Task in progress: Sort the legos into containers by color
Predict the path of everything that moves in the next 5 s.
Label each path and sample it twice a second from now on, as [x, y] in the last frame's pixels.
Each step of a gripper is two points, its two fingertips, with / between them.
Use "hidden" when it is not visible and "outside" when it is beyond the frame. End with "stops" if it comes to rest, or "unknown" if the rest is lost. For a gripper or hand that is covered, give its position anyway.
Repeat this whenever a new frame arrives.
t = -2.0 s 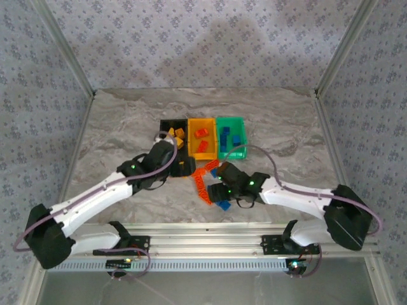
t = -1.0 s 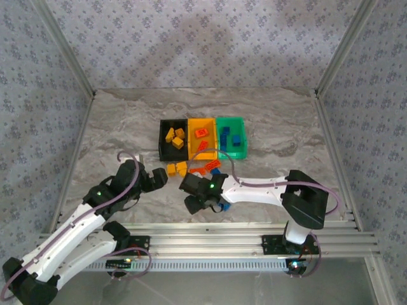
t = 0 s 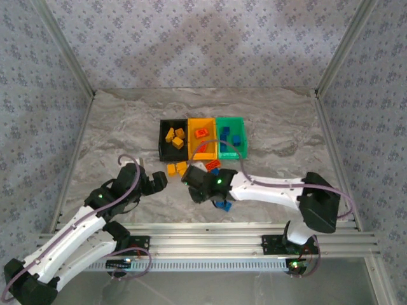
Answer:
long orange lego brick: hidden [200, 184] [200, 184] [200, 184] hidden hidden hidden [200, 141] stops
robot's left gripper: [141, 184]/[162, 177] [143, 188]/[164, 181] [144, 190]/[164, 182] [140, 187]/[161, 179] [140, 187]/[160, 180] [140, 188]/[160, 180] [141, 190]/[161, 182] [145, 189]/[165, 182] [182, 182]/[201, 183] [202, 185]/[216, 188] [205, 186]/[212, 188]
robot's right gripper: [196, 192]/[202, 189] [196, 141]/[203, 140] [194, 137]/[210, 136] [191, 178]/[207, 174] [195, 184]/[205, 181] [194, 174]/[201, 172] [195, 141]/[202, 141] [194, 136]/[210, 136] [226, 154]/[244, 156] [247, 164]/[266, 168] [252, 166]/[270, 171]

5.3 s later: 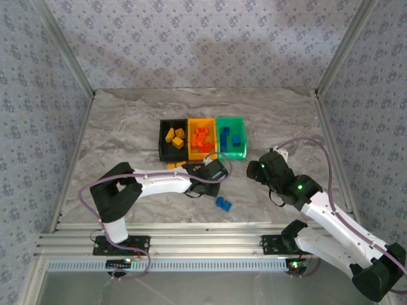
blue lego brick: [220, 202] [220, 202] [220, 202] [220, 202] [220, 202] [220, 205] [220, 203] hidden [230, 139] stops
robot's left gripper: [208, 186]/[214, 187] [228, 134]/[234, 135] [226, 133]/[241, 135] [199, 145]/[221, 146] [165, 179]/[187, 177] [158, 181]/[180, 178] [157, 183]/[178, 179] [154, 187]/[175, 182] [151, 189]/[171, 184] [148, 191]/[168, 186] [148, 193]/[169, 187]
robot's right gripper: [253, 167]/[271, 172] [253, 170]/[271, 176] [250, 172]/[268, 177] [225, 189]/[243, 188] [213, 197]/[227, 194] [213, 200]/[220, 198] [212, 189]/[217, 188] [226, 134]/[231, 135] [223, 129]/[238, 131] [217, 174]/[236, 173] [217, 207]/[235, 204]

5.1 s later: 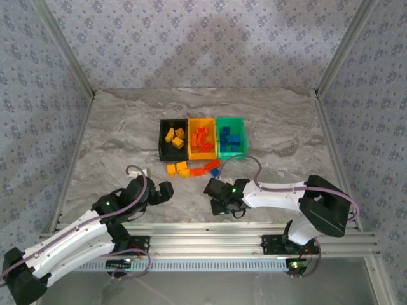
robot's left gripper: [148, 193]/[169, 187] [149, 194]/[169, 188] [149, 194]/[169, 188] [149, 195]/[169, 188] [150, 188]/[170, 182] [160, 171]/[175, 169] [165, 166]/[176, 164] [150, 180]/[165, 177] [150, 176]/[167, 173] [156, 173]/[163, 172] [165, 151]/[172, 150]
robot's right gripper: [218, 208]/[234, 205] [223, 207]/[232, 205] [230, 151]/[238, 153] [226, 132]/[237, 135] [220, 128]/[237, 131] [225, 152]/[242, 154] [230, 148]/[247, 152] [232, 149]/[249, 152] [232, 147]/[249, 151] [233, 147]/[250, 151] [235, 154]/[252, 158]

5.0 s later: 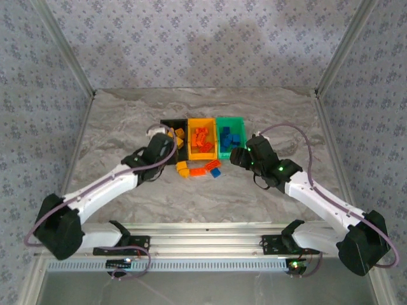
blue lego brick: [216, 172] [216, 172] hidden hidden hidden hidden hidden hidden [233, 137] stops
robot's left gripper: [164, 152]/[172, 150] [165, 136]/[180, 133] [170, 139]/[193, 136] [158, 175]/[180, 171] [151, 180]/[172, 175] [149, 190]/[170, 184] [148, 191]/[169, 185] [168, 175]/[186, 173] [173, 172]/[188, 168] [158, 176]/[176, 171] [158, 179]/[170, 176]
robot's right gripper: [235, 154]/[252, 158] [238, 156]/[255, 161] [221, 171]/[238, 172] [210, 172]/[223, 169] [212, 174]/[218, 172] [220, 148]/[227, 148] [224, 131]/[236, 133] [217, 131]/[235, 132] [229, 144]/[247, 146] stops

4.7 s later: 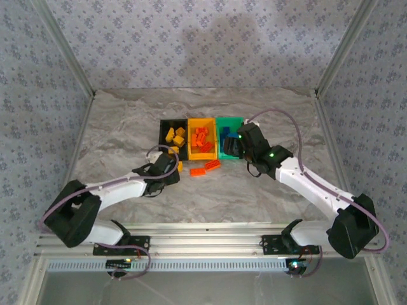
yellow lego brick: [177, 166] [177, 166] [177, 166] [177, 166] hidden hidden hidden hidden [178, 164] [180, 147] [181, 145]
robot's left gripper: [157, 178]/[173, 173] [159, 179]/[167, 177] [162, 162]/[169, 160] [164, 138]/[175, 135] [168, 155]/[186, 152] [164, 172]/[182, 171] [165, 170]/[181, 169] [169, 166]/[178, 166] [170, 161]/[179, 160] [175, 136]/[184, 133] [175, 132]/[195, 124]
robot's right gripper: [229, 143]/[247, 145] [230, 144]/[248, 146] [232, 149]/[250, 152] [234, 150]/[252, 153] [237, 149]/[255, 153] [237, 151]/[254, 155] [237, 151]/[255, 155] [238, 151]/[256, 155] [239, 153]/[256, 157] [238, 162]/[256, 166] [231, 167]/[249, 172]

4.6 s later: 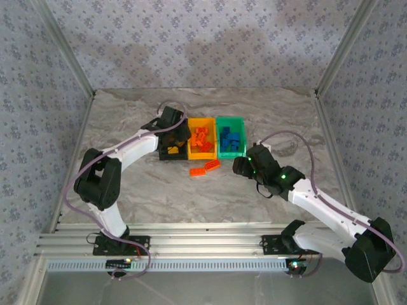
long orange lego brick: [212, 165] [212, 165] [212, 165] [220, 171] [237, 184] [242, 187] hidden [208, 135] stops
robot's left gripper: [173, 138]/[186, 133] [176, 132]/[196, 125] [161, 171]/[180, 166] [156, 173]/[175, 167] [155, 177]/[174, 171] [155, 177]/[173, 171] [153, 183]/[172, 177] [150, 187]/[169, 182] [148, 189]/[167, 183] stops
robot's right gripper: [238, 163]/[256, 167] [228, 170]/[246, 174] [211, 160]/[228, 166] [222, 169]/[235, 176] [235, 176]/[251, 186] [240, 180]/[249, 188] [222, 156]/[228, 159] [198, 130]/[205, 131] [193, 130]/[211, 130] [186, 163]/[208, 161] [189, 172]/[207, 169]

